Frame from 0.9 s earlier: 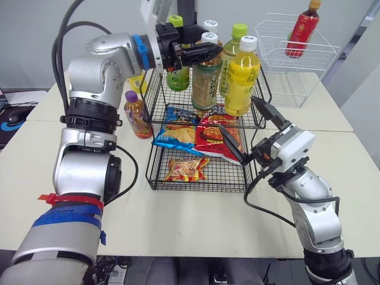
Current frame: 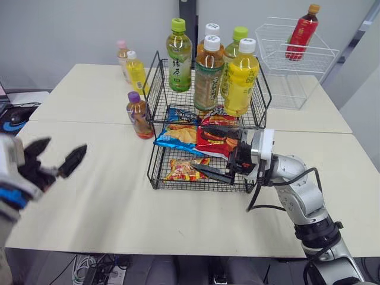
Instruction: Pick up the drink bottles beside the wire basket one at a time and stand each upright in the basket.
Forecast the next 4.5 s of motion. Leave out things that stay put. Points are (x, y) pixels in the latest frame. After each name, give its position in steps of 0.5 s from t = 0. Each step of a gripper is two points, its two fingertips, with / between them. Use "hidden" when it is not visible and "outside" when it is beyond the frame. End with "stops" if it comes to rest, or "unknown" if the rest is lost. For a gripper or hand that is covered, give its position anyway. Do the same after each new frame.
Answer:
purple-capped iced tea bottle: (140, 116) (140, 116) (140, 116) (140, 116) (140, 116) (120, 101) (118, 38) (151, 54) (171, 73) (175, 73)
left gripper: (51, 138)/(87, 144) (65, 143)/(100, 147) (111, 103)/(139, 109) (128, 91)/(151, 98) (133, 90)/(150, 94) (113, 71)/(126, 75) outside (167, 30)/(180, 39) (161, 25)/(180, 38) (91, 39)/(119, 50)
right gripper: (190, 164)/(201, 128) (186, 167)/(196, 131) (194, 152)/(210, 121) (197, 148)/(216, 116) (197, 147)/(216, 116) (199, 140)/(221, 109) (200, 130)/(225, 99) (202, 126)/(229, 97) (204, 126)/(230, 98) (257, 81)/(296, 57)

